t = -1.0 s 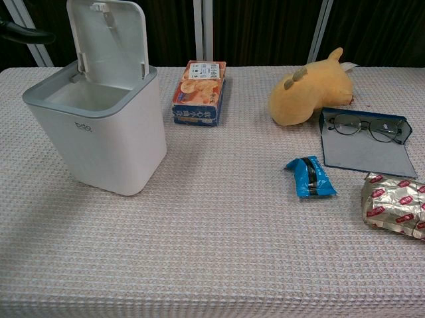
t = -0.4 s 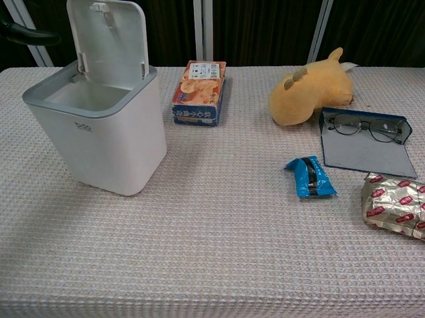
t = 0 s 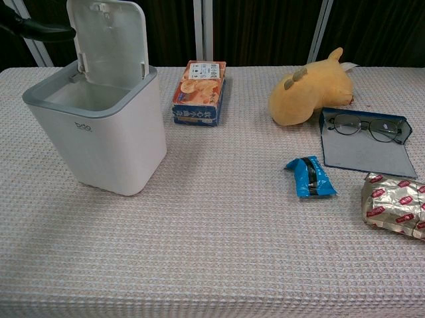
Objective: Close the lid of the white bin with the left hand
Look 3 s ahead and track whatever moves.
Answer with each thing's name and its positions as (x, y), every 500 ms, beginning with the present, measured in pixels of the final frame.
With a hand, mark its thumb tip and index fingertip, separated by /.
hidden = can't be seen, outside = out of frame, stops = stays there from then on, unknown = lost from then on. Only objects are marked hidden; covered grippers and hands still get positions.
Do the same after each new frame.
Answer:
white bin lid: (110, 42) (99, 42) (89, 73) (92, 86) stops
left black robot hand: (75, 32)/(110, 0) (70, 27)/(110, 0) (45, 79)/(93, 28) (52, 110)/(100, 58) (61, 127)/(106, 67) (38, 81)/(80, 17) outside

